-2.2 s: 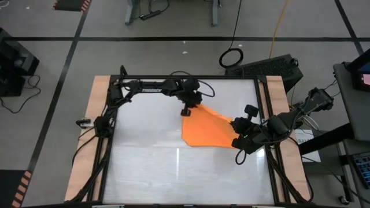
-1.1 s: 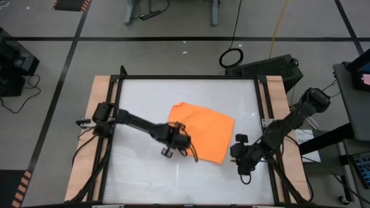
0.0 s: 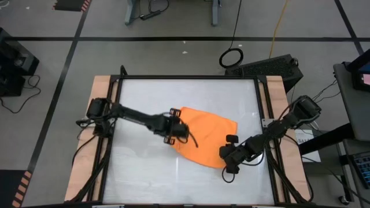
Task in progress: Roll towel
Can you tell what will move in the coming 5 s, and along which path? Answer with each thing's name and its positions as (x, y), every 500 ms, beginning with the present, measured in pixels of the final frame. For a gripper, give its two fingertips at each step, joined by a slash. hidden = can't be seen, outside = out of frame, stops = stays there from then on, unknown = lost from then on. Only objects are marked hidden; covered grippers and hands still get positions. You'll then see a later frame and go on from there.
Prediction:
robot's left gripper: (178, 121)/(177, 126) (177, 114)/(177, 120) (180, 114)/(179, 119) (182, 130)/(180, 136) (181, 134)/(179, 139) (178, 135)/(177, 138) (176, 137)/(176, 137) (172, 140)/(172, 140) (172, 141)/(172, 141) (162, 146)/(161, 148) (169, 140)/(167, 146)
robot's right gripper: (223, 158)/(223, 153) (225, 159)/(225, 154) (226, 155)/(227, 150) (220, 131)/(222, 127) (222, 124)/(224, 120) (221, 124)/(223, 122) (224, 123)/(224, 123) stops

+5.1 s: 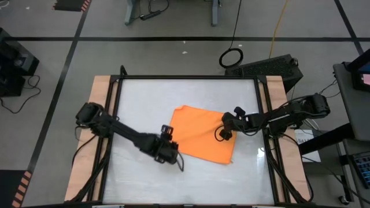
robot's left gripper: (172, 137)/(170, 143) (183, 118)/(183, 124) (187, 118)/(186, 123) (185, 114)/(184, 119) (186, 120)/(185, 125) (177, 127)/(175, 132) (176, 135)/(175, 141) (181, 143)/(180, 149) (191, 122)/(189, 128) (185, 121)/(183, 126) (178, 126)/(177, 131)
robot's right gripper: (225, 123)/(225, 123) (218, 128)/(220, 123) (216, 149)/(217, 144) (218, 158)/(218, 153) (218, 155)/(218, 150) (224, 141)/(227, 137) (224, 130)/(226, 126) (219, 116)/(222, 112) (217, 131)/(219, 127) (222, 140)/(225, 136) (220, 131)/(223, 127)

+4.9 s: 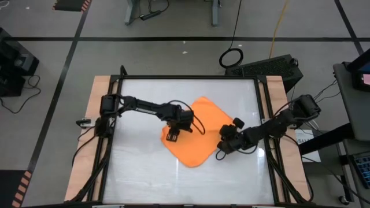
robot's left gripper: (178, 127)/(176, 132) (181, 119)/(179, 124) (182, 115)/(179, 120) (181, 128)/(179, 134) (171, 153)/(167, 158) (172, 150)/(169, 156) (169, 153)/(166, 158) (169, 153)/(166, 158) (167, 154)/(166, 156) stops
robot's right gripper: (221, 132)/(223, 128) (218, 140)/(221, 136) (212, 153)/(214, 149) (219, 154)/(219, 149) (230, 159)/(229, 154) (231, 157)/(230, 152) (230, 156)/(229, 150) (234, 152)/(233, 147) (231, 154)/(230, 149) (230, 159)/(229, 154) (228, 159)/(227, 154)

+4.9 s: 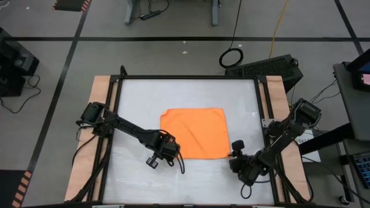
orange towel: (195, 133) (195, 133) (196, 132) (197, 130) (198, 128) stops
robot's left gripper: (165, 154)/(165, 154) (164, 154)/(164, 154) (165, 155)/(165, 155) (165, 140)/(165, 140) (169, 117)/(169, 117) (168, 112)/(168, 112) (168, 113)/(168, 113) (170, 108)/(169, 113) (170, 102)/(171, 110) (192, 126)/(190, 135) (195, 128)/(193, 136)
robot's right gripper: (229, 159)/(228, 154) (228, 153)/(228, 152) (228, 160)/(228, 160) (231, 154)/(231, 154) (234, 130)/(234, 130) (230, 123)/(230, 123) (227, 120)/(227, 120) (229, 122)/(230, 117) (228, 120)/(231, 114) (213, 135)/(214, 129) (206, 140)/(206, 134)

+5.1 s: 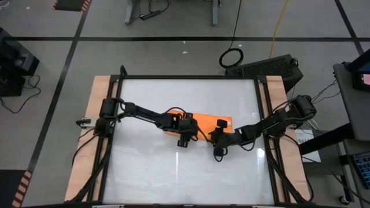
orange towel: (198, 126) (198, 127) (198, 128) (198, 128) (195, 130) (193, 133) (193, 135) stops
robot's left gripper: (193, 127)/(191, 135) (190, 128)/(189, 136) (188, 126)/(186, 135) (179, 121)/(179, 129) (183, 113)/(181, 120) (191, 106)/(189, 114) (180, 115)/(179, 123) (189, 111)/(187, 119) (192, 108)/(190, 116) (191, 118)/(188, 127) (187, 156)/(183, 165)
robot's right gripper: (207, 140)/(208, 134) (213, 144)/(214, 139) (219, 138)/(220, 132) (221, 138)/(222, 132) (209, 156)/(209, 151) (193, 163)/(194, 157) (203, 154)/(203, 148) (196, 161)/(197, 156) (196, 160)/(197, 154) (206, 161)/(205, 155) (214, 172)/(212, 166)

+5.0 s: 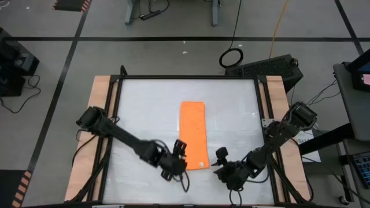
robot's left gripper: (187, 156)/(183, 165) (184, 164)/(180, 172) (190, 161)/(187, 169) (191, 161)/(189, 168) (191, 162)/(189, 168) stops
robot's right gripper: (214, 172)/(212, 166) (209, 172)/(207, 165) (208, 167)/(206, 163) stops

